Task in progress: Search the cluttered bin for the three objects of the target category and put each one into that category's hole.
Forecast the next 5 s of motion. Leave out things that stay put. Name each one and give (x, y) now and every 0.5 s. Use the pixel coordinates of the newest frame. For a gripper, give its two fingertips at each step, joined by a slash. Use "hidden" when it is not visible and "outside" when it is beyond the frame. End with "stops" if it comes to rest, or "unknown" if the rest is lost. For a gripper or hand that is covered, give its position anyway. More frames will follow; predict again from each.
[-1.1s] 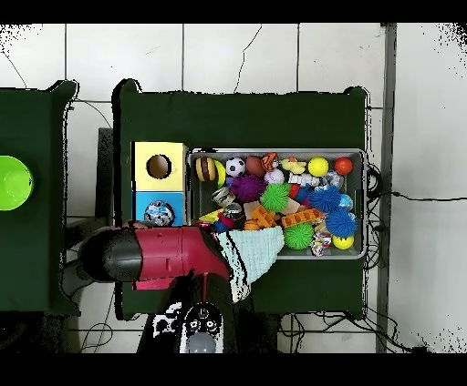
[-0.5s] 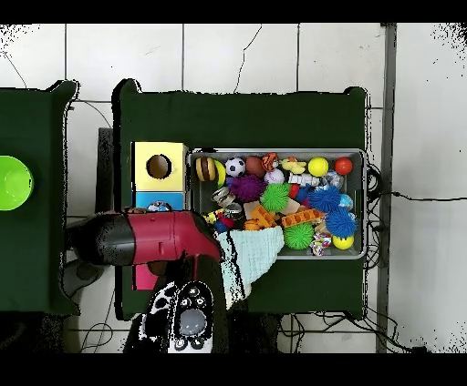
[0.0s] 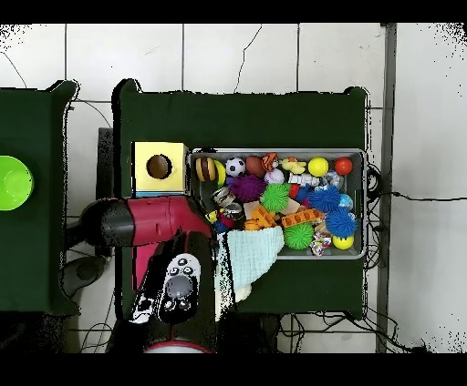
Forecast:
gripper: (164, 205)/(164, 205) (174, 205)/(174, 205) (180, 207)/(180, 207) (170, 215)/(170, 215) (197, 209)/(197, 209) (308, 206)/(308, 206) (316, 202)/(333, 200) (290, 171)/(305, 168) (305, 148)/(320, 142) (322, 136)/(337, 130) (320, 138)/(335, 133)

